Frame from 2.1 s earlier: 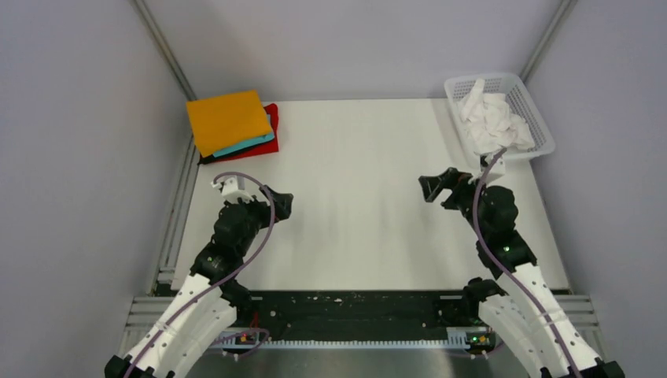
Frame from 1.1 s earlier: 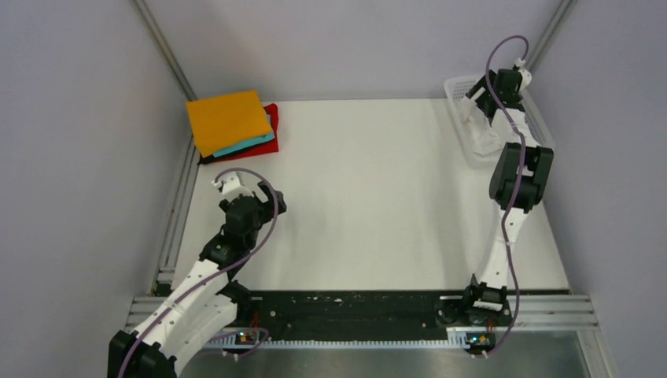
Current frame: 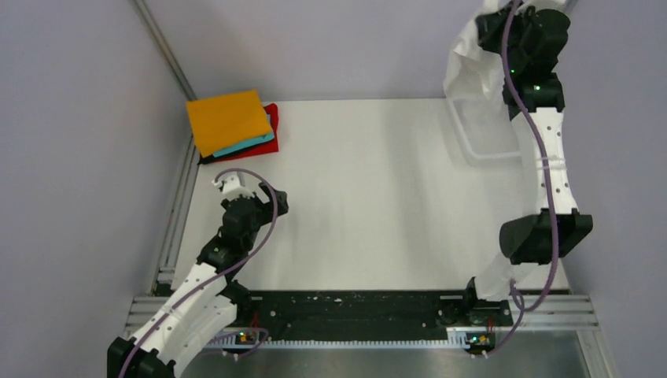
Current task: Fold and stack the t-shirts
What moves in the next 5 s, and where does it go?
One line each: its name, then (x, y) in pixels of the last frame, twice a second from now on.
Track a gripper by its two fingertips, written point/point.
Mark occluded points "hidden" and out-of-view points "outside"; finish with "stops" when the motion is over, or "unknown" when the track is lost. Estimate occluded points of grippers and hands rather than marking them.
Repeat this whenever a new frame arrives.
white t-shirt: (483, 54) (354, 119) (344, 214) (345, 214) (345, 211) (344, 192) (342, 188) (341, 202) (355, 202) (365, 194) (365, 193)
robot's left gripper: (259, 204)/(284, 192) (256, 208)/(279, 194) (260, 224)/(283, 207) (280, 248)/(301, 232) (299, 237)/(299, 237) (275, 180)/(275, 180) (202, 155)/(202, 155) (244, 133)/(245, 133) (253, 164)/(277, 150) (249, 215)/(273, 198) (245, 230)/(265, 209)
robot's right gripper: (476, 19)/(477, 19) (385, 77)/(387, 76) (410, 179)/(439, 184) (368, 217)/(393, 211) (372, 214)/(373, 214) (411, 169)/(412, 169) (482, 140)/(483, 140) (460, 134)/(461, 134) (420, 140)/(451, 141) (399, 203)/(427, 204) (403, 217)/(431, 223)

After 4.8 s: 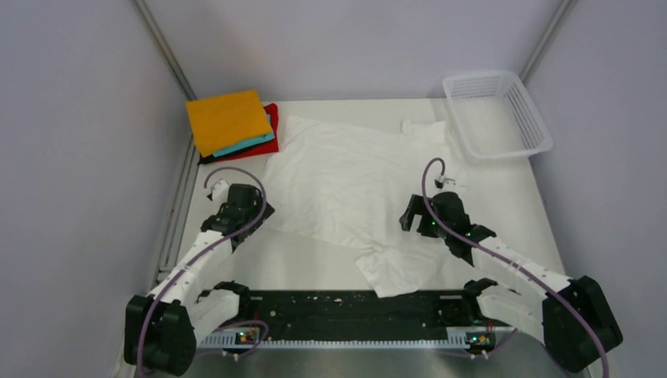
white t-shirt: (365, 194) (365, 191) (365, 189) (365, 189) (365, 189) (365, 189) (362, 180) (365, 165) (362, 174) (350, 211) (352, 221)
robot's left gripper: (245, 230)/(266, 209) (248, 235)/(262, 218) (255, 216)/(255, 216) (256, 222)/(256, 222) (255, 222)/(255, 222) (255, 221)/(255, 221) (252, 195)/(252, 195) (215, 132)/(215, 132) (117, 122)/(117, 122) (214, 112)/(214, 112) (265, 149)/(265, 149)
robot's right gripper: (401, 219)/(428, 224) (409, 198)/(436, 207) (409, 182)/(437, 190) (380, 207)/(410, 203) (391, 279)/(416, 270) (413, 278)/(416, 278) (415, 214)/(416, 214) (466, 133)/(467, 133) (557, 56)/(558, 56) (470, 59)/(471, 59) (428, 139)/(429, 139)

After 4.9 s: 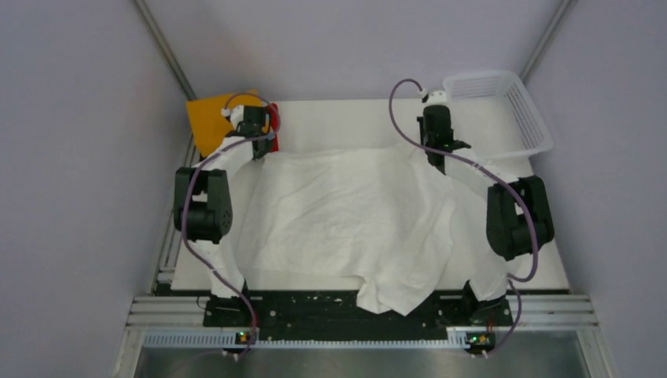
white t-shirt: (352, 221) (352, 221) (352, 223) (351, 229) (351, 230) (352, 228) (353, 226) (355, 216) (357, 207) stops
robot's left gripper: (261, 151)/(261, 151) (266, 149)/(266, 149) (259, 154)/(259, 154) (250, 173)/(250, 173) (240, 187)/(253, 179) (254, 176)/(277, 161) (261, 185)/(282, 169) (262, 169)/(282, 152) (253, 174)/(274, 156) (238, 239)/(256, 216) (249, 254)/(259, 238)
robot's right gripper: (431, 132)/(432, 131) (423, 135)/(424, 135) (429, 158)/(430, 158) (432, 200)/(433, 200) (422, 229)/(443, 233) (412, 203)/(440, 209) (416, 186)/(442, 195) (415, 156)/(440, 164) (421, 140)/(449, 148) (422, 170)/(449, 178) (422, 172)/(449, 179)

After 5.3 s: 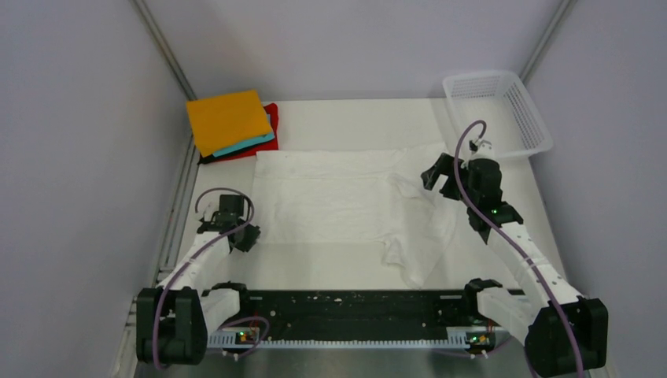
white t-shirt: (357, 203) (357, 203) (357, 203) (357, 203) (357, 199) (356, 191) (354, 183) (354, 180) stops
robot's left gripper: (254, 242)/(257, 237) (255, 234)/(255, 234) (252, 230)/(252, 230) (252, 228)/(252, 228) (252, 228)/(252, 228) (251, 208)/(251, 208) (255, 192)/(255, 192) (254, 189)/(258, 183) (248, 179)/(267, 158) (271, 195)/(291, 177) (277, 214)/(298, 197)
robot's right gripper: (423, 174)/(450, 181) (408, 184)/(435, 187) (391, 234)/(418, 228) (400, 275)/(419, 270) (411, 261)/(412, 261) (418, 215)/(419, 215) (415, 183)/(415, 183) (410, 167)/(412, 167) (402, 162)/(432, 159) (389, 185)/(416, 190) (395, 156)/(419, 165)

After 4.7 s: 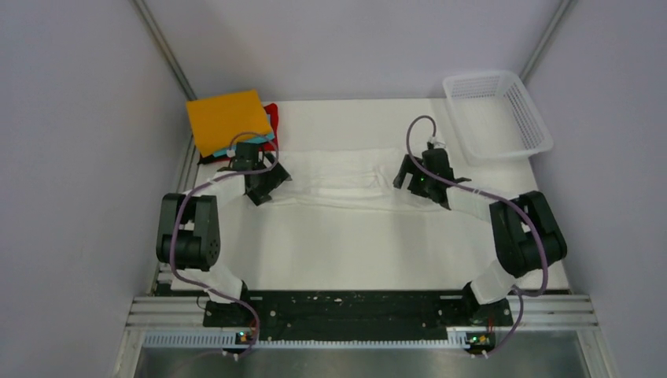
white t-shirt: (354, 179) (357, 175) (355, 173) (353, 175) (352, 175) (352, 175) (352, 180) (352, 188) (356, 179) (358, 169) (359, 165)
robot's left gripper: (271, 198)/(290, 180) (295, 229)/(316, 214) (346, 251)/(369, 238) (318, 243)/(345, 233) (272, 250)/(292, 236) (294, 242)/(295, 242) (294, 247)/(294, 247) (295, 260)/(295, 260) (311, 207)/(311, 207) (329, 164)/(329, 164) (317, 160)/(335, 151)
robot's right gripper: (396, 182)/(421, 190) (387, 140)/(410, 147) (358, 116)/(378, 120) (357, 107)/(381, 106) (340, 207)/(364, 192) (334, 268)/(349, 250) (348, 265)/(351, 263) (351, 284)/(351, 283) (366, 229)/(367, 229) (380, 193)/(381, 193) (377, 172)/(396, 171)

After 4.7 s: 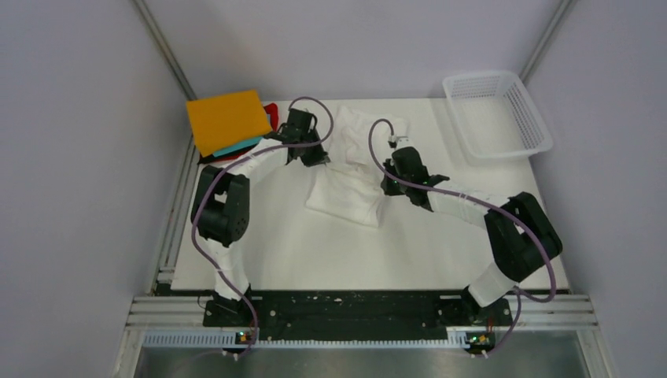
white t-shirt: (359, 166) (359, 165) (360, 164) (360, 169) (362, 186) (360, 203) (363, 196) (366, 189) (366, 182) stops
robot's left gripper: (328, 160)/(328, 160) (309, 163)/(331, 150) (300, 208)/(318, 198) (316, 204)/(316, 204) (312, 209)/(312, 209) (306, 249)/(306, 249) (308, 218)/(308, 218) (328, 157)/(328, 157) (334, 144)/(334, 144) (326, 136)/(349, 127) (338, 158)/(361, 152)
robot's right gripper: (383, 184)/(384, 184) (375, 170)/(400, 168) (367, 215)/(385, 212) (372, 221)/(378, 221) (386, 234)/(386, 234) (381, 272)/(382, 272) (387, 244)/(388, 243) (410, 193)/(410, 193) (410, 174)/(411, 174) (405, 152)/(427, 155) (367, 190)/(385, 188)

